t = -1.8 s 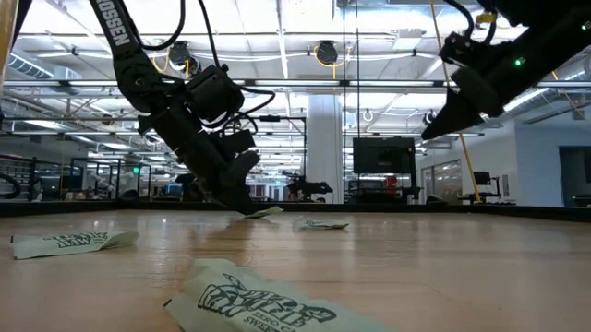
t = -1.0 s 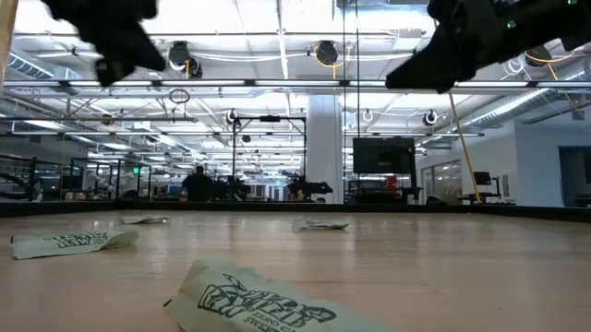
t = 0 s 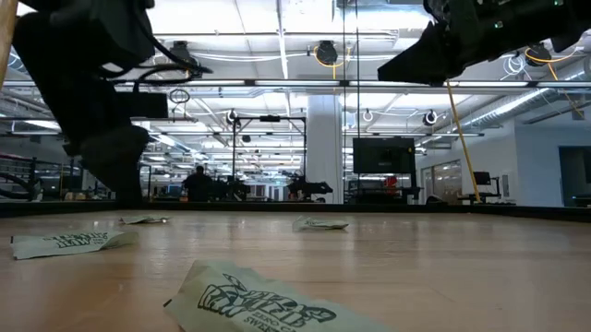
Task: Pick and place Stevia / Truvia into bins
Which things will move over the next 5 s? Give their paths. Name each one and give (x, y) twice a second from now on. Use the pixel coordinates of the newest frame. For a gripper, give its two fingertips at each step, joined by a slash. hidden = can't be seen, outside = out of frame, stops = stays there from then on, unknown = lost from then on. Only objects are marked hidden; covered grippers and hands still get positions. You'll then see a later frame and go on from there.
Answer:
green stevia packet: (145, 219) (147, 214) (132, 192) hidden hidden hidden hidden hidden hidden hidden hidden
green stevia packet: (319, 224) (319, 224) (319, 224) (319, 224) (319, 224) (319, 224) (319, 224) (319, 224) (319, 224) (320, 223) (307, 224)
robot's left gripper: (132, 201)/(141, 208) (131, 220)/(135, 225) (123, 201)/(123, 202) outside outside outside outside (76, 0)/outside (136, 34)/(135, 20) (152, 49)/(153, 38) (153, 51)/(154, 41)
robot's right gripper: (381, 72)/(382, 77) (385, 81)/(385, 86) (385, 81)/(385, 85) (379, 65)/(380, 69) (376, 54)/(377, 57) (376, 53)/(377, 56) (380, 48)/(376, 54) (344, 94)/(341, 99) (344, 169)/(341, 173) (337, 213)/(335, 215) (336, 227)/(333, 227)

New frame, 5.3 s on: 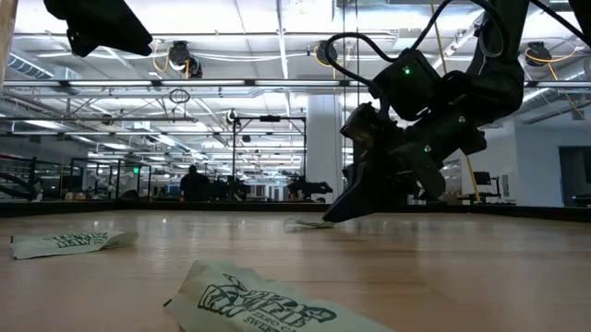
green stevia packet: (309, 223) (384, 143) hidden hidden hidden hidden hidden hidden hidden hidden hidden
robot's left gripper: (152, 52)/(153, 41) (152, 52)/(152, 41) (152, 52)/(152, 41) (152, 52)/(152, 41) (151, 52)/(152, 41) (151, 52)/(152, 41) (152, 52)/(152, 41) (152, 52)/(152, 41) (155, 50)/(156, 40) (125, 84)/(122, 71) (106, 168)/(97, 163)
robot's right gripper: (332, 218)/(332, 218) (388, 140)/(388, 140) outside outside outside outside outside outside outside (439, 83)/(437, 85) (393, 104)/(390, 108)

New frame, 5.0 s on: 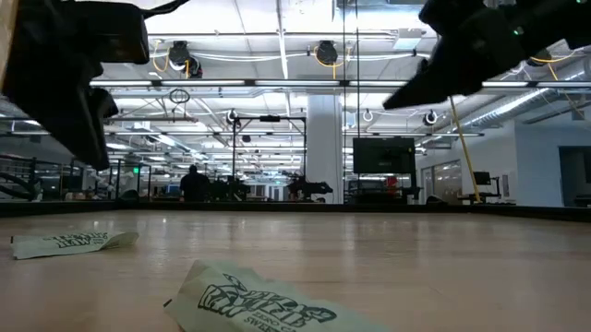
green stevia packet: (73, 243) (73, 243) (73, 243) (67, 246) (64, 247) (60, 247) (94, 240) (91, 234) (15, 131) hidden hidden
robot's left gripper: (106, 168)/(97, 163) (109, 171)/(90, 167) (144, 167)/(141, 155) (94, 245)/(83, 240) (124, 186)/(110, 171) (86, 260)/(60, 254) (110, 262)/(88, 264) (119, 245)/(110, 246) (10, 135)/(9, 134) outside outside
robot's right gripper: (393, 104)/(390, 108) (361, 60)/(357, 63) (374, 120)/(372, 114) (364, 107)/(362, 105) (365, 109)/(362, 106) (365, 109)/(362, 106) (365, 109)/(362, 106) (365, 109)/(362, 106) (365, 109)/(362, 106) (366, 111)/(364, 109) (363, 104)/(361, 103)

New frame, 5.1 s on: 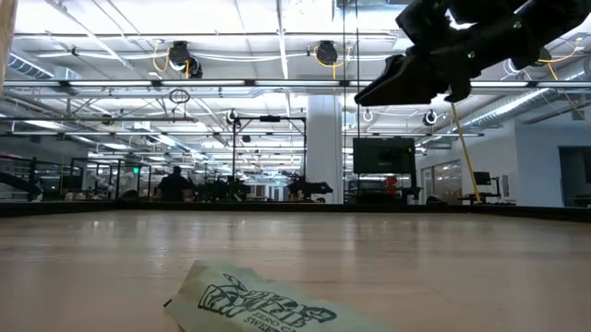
green stevia packet: (263, 307) (263, 307) (263, 307) (263, 307) (263, 307) (263, 307) (263, 307) (263, 307) (241, 309) (295, 263) (483, 144)
robot's right gripper: (364, 101)/(360, 100) (362, 86)/(357, 87) (379, 11)/(361, 23) (374, 30)/(346, 51) outside/(301, 18) (294, 13)/(269, 47) (225, 150)/(207, 169) (213, 185)/(191, 213) (235, 218)/(211, 233) (208, 208)/(207, 209) (356, 139)/(356, 139)

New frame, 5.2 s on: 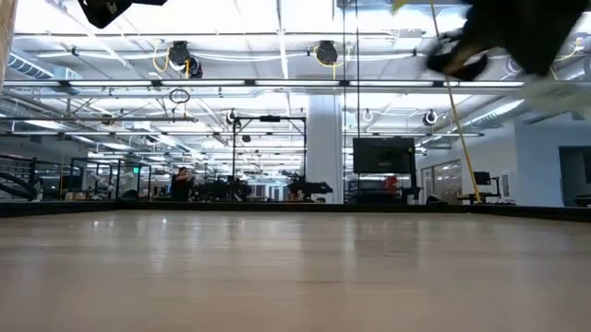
robot's left gripper: outside outside outside outside outside (196, 21)/(195, 9) (157, 61)/(158, 53) (117, 79)/(123, 73) (111, 71)/(116, 64) (127, 70)/(128, 58) (111, 17)/(105, 2)
robot's right gripper: (506, 74)/(506, 75) outside outside outside outside (567, 57)/(561, 64) (491, 34)/(490, 37) (487, 46)/(487, 49) (493, 58)/(493, 61) (490, 48)/(489, 52) outside

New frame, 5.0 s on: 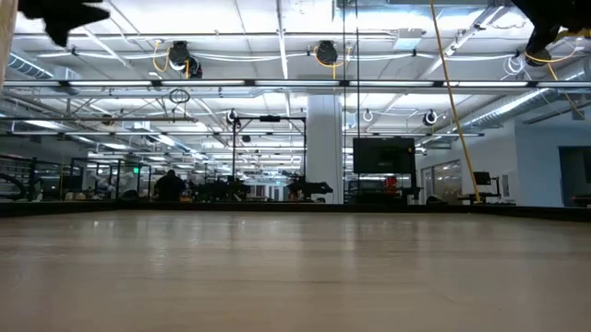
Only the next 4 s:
robot's left gripper: (111, 17)/(105, 2) (135, 28)/(128, 14) (138, 20)/(130, 3) (137, 18)/(128, 1) (137, 35)/(129, 19) (141, 39)/(131, 24) (146, 61)/(134, 46) (144, 79)/(131, 65) (144, 85)/(132, 71)
robot's right gripper: outside outside outside (479, 17)/(476, 21) (454, 66)/(453, 68) (450, 76)/(449, 78) (450, 85)/(449, 87) (450, 92)/(449, 93) (455, 119)/(453, 120)

